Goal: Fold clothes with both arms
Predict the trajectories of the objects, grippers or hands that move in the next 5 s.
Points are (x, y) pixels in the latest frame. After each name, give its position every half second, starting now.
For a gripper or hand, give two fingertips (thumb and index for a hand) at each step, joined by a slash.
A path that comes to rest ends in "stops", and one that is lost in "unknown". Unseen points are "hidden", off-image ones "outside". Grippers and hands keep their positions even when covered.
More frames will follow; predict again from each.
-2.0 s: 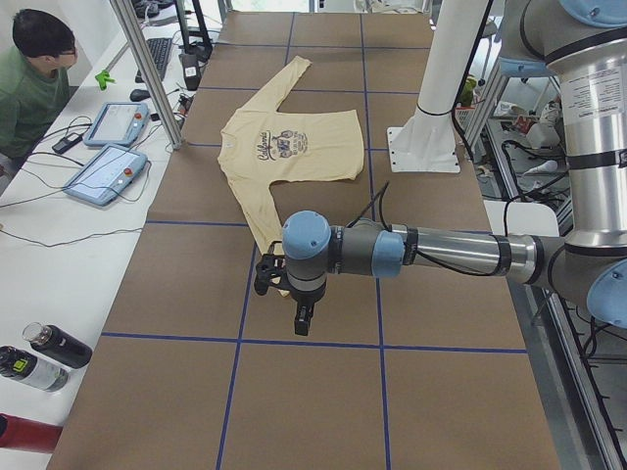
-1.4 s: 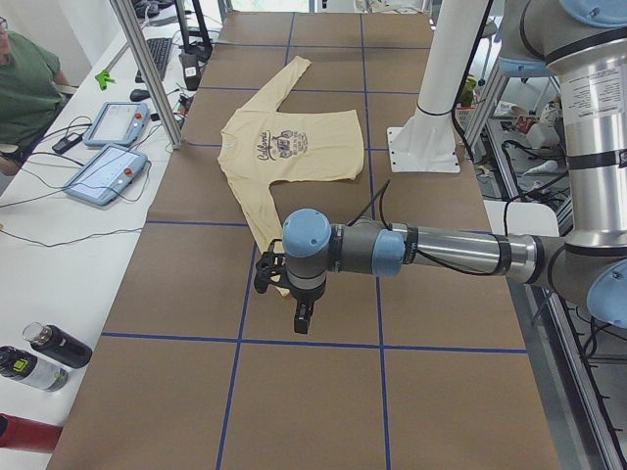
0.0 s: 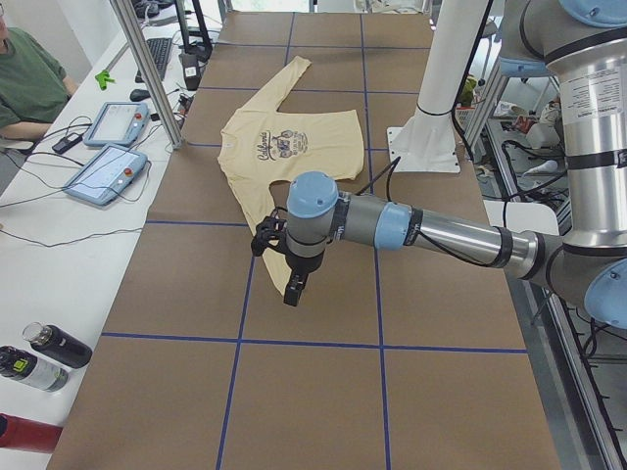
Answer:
hand on the left: (53, 127)/(57, 132) (52, 127)/(56, 132) (51, 126)/(56, 131) (51, 126)/(56, 131) (51, 126)/(56, 131) (56, 116)/(61, 121) (63, 101)/(69, 106) (69, 86)/(76, 92) (72, 81)/(79, 87) stops
robot's left gripper: (294, 303)/(307, 272) (268, 289)/(286, 261) (241, 273)/(261, 247) (240, 272)/(261, 246) (240, 272)/(261, 247) stops
robot's right gripper: (317, 6)/outside (312, 8)/outside (308, 23)/(306, 16) (300, 43)/(299, 37) (300, 54)/(298, 48) (301, 60)/(299, 53) (302, 62)/(300, 56) (302, 62)/(300, 58) (299, 59)/(299, 59) (285, 56)/(285, 56) (265, 79)/(265, 79)

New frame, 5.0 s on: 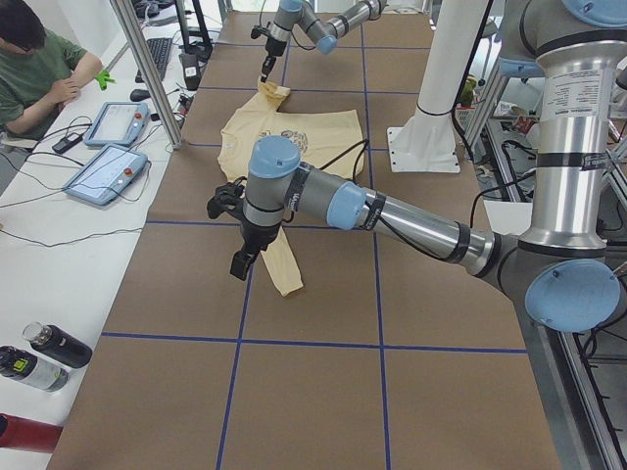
hand on the left: (72, 81)/(80, 88) (72, 81)/(80, 88) (72, 81)/(80, 88) (72, 81)/(80, 88) (72, 82)/(80, 89) (72, 82)/(79, 89) (65, 95)/(72, 101) (57, 110)/(63, 115) (49, 125)/(55, 129) stops
robot's left gripper: (241, 277)/(261, 251) (241, 280)/(261, 254) (241, 282)/(261, 255) (241, 281)/(261, 254) (238, 271)/(259, 246) (255, 264)/(278, 242) (272, 280)/(292, 258) (277, 299)/(290, 274) (286, 295)/(292, 274) (284, 292)/(287, 277) (282, 294)/(286, 279)
robot's right gripper: (265, 80)/(265, 79) (252, 95)/(252, 95) (242, 116)/(242, 116) (240, 132)/(244, 128) (232, 122)/(245, 111) (252, 100)/(261, 88) (274, 63)/(276, 52) (286, 37)/(285, 27) stops

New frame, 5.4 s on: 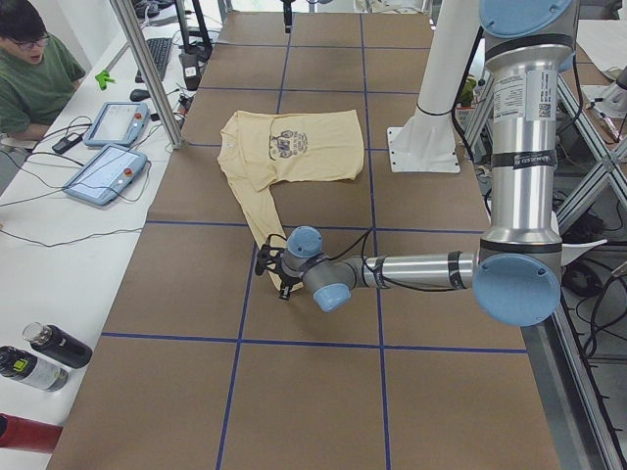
yellow long-sleeve shirt: (280, 162) (280, 162) (280, 162) (281, 160) (281, 158) (283, 154) (285, 151) (286, 148) stops
hand on the left: (48, 126)/(54, 130) (48, 126)/(54, 130) (48, 126)/(54, 130) (48, 126)/(54, 130) (48, 126)/(54, 130) (48, 126)/(54, 130) (59, 108)/(65, 112) (103, 89)/(115, 91) (120, 85)/(133, 86) (120, 86)/(132, 89) (118, 86)/(128, 89)
robot's left gripper: (283, 295)/(287, 281) (286, 295)/(289, 283) (288, 286)/(288, 285) (283, 252)/(283, 251) (272, 181)/(272, 180) (276, 135)/(276, 134) (272, 110)/(272, 110) (281, 107)/(281, 107) (290, 97)/(290, 97) (297, 97)/(297, 87) (305, 121)/(308, 105)
robot's right gripper: (289, 34)/(287, 24) (289, 33)/(288, 24) (289, 33)/(288, 23) (289, 32)/(288, 23) (289, 32)/(288, 23) (289, 32)/(288, 23) (289, 32)/(288, 23) (289, 32)/(288, 23) (289, 33)/(288, 23) (289, 35)/(289, 26) (294, 48)/(295, 40)

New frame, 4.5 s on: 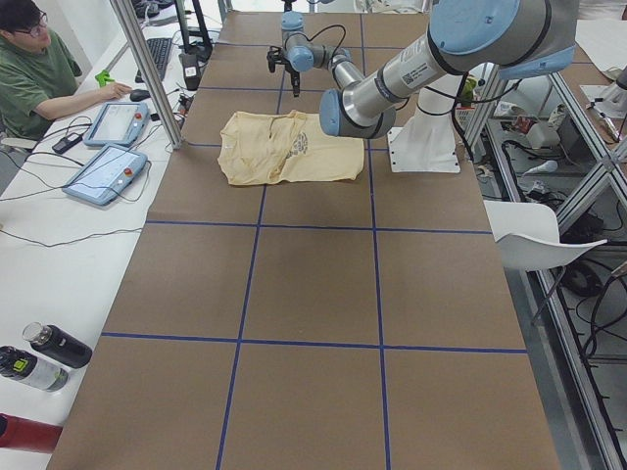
robot's left gripper: (297, 97)/(296, 87) (304, 119)/(306, 102) (321, 151)/(326, 132) (335, 173)/(341, 154) (351, 179)/(354, 161) (354, 179)/(355, 165) (354, 182)/(355, 169) (356, 175)/(356, 172) (356, 170)/(356, 170) (357, 164)/(357, 164) (357, 164)/(357, 163)
robot's right gripper: (289, 34)/(289, 25) (293, 47)/(294, 38) (310, 73)/(313, 64) (335, 94)/(338, 84) (341, 99)/(343, 88) (342, 99)/(344, 89) (342, 100)/(344, 89) (343, 101)/(345, 91) (350, 107)/(351, 96) (354, 110)/(355, 103) (354, 112)/(355, 106)

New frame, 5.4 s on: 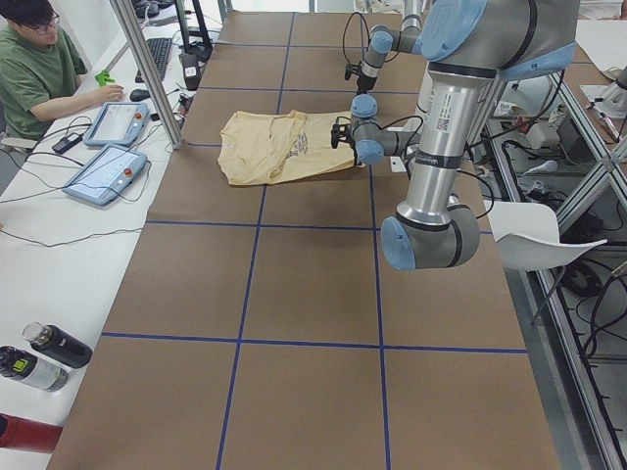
yellow long-sleeve shirt: (288, 146) (288, 146) (290, 146) (303, 143) (314, 141) (314, 142) (314, 143) (313, 145) (313, 148) stops
robot's left gripper: (357, 163)/(357, 163) (358, 163)/(358, 162) (358, 162)/(359, 161) (364, 151)/(364, 151) (389, 125)/(389, 124) (376, 132)/(376, 131) (330, 140)/(330, 140) (302, 154)/(302, 153) (289, 175)/(289, 174) (290, 175)/(292, 166) (315, 184)/(321, 165)
robot's right gripper: (355, 113)/(355, 109) (354, 114)/(355, 110) (354, 112)/(354, 112) (357, 103)/(357, 103) (386, 74)/(386, 74) (370, 74)/(370, 74) (326, 77)/(326, 77) (302, 87)/(302, 87) (290, 103)/(290, 102) (286, 102)/(289, 97) (285, 101)/(292, 92)

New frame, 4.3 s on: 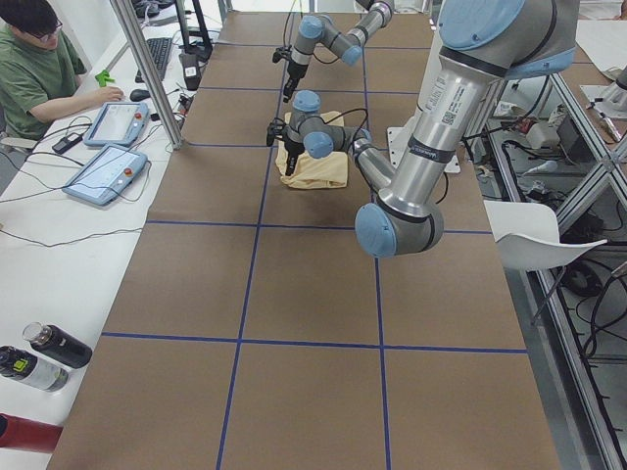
yellow long-sleeve shirt: (312, 151) (312, 151) (312, 151) (312, 151) (311, 152) (310, 152) (304, 159) (295, 167) (287, 169) (280, 172) (274, 173)
robot's left gripper: (288, 176)/(289, 170) (305, 180)/(309, 163) (330, 189)/(335, 170) (340, 184)/(342, 175) (343, 183)/(344, 177) (341, 183)/(341, 183) (309, 195)/(309, 195) (249, 200)/(249, 200) (227, 193)/(231, 188) (241, 191)/(253, 174) (242, 190)/(255, 173)
robot's right gripper: (287, 103)/(289, 100) (285, 101)/(292, 93) (285, 101)/(293, 92) (286, 102)/(293, 93) (287, 103)/(294, 94) (287, 103)/(294, 94) (288, 105)/(295, 96) (289, 105)/(295, 96) (288, 107)/(295, 98) (281, 125)/(289, 116) (287, 141)/(293, 133)

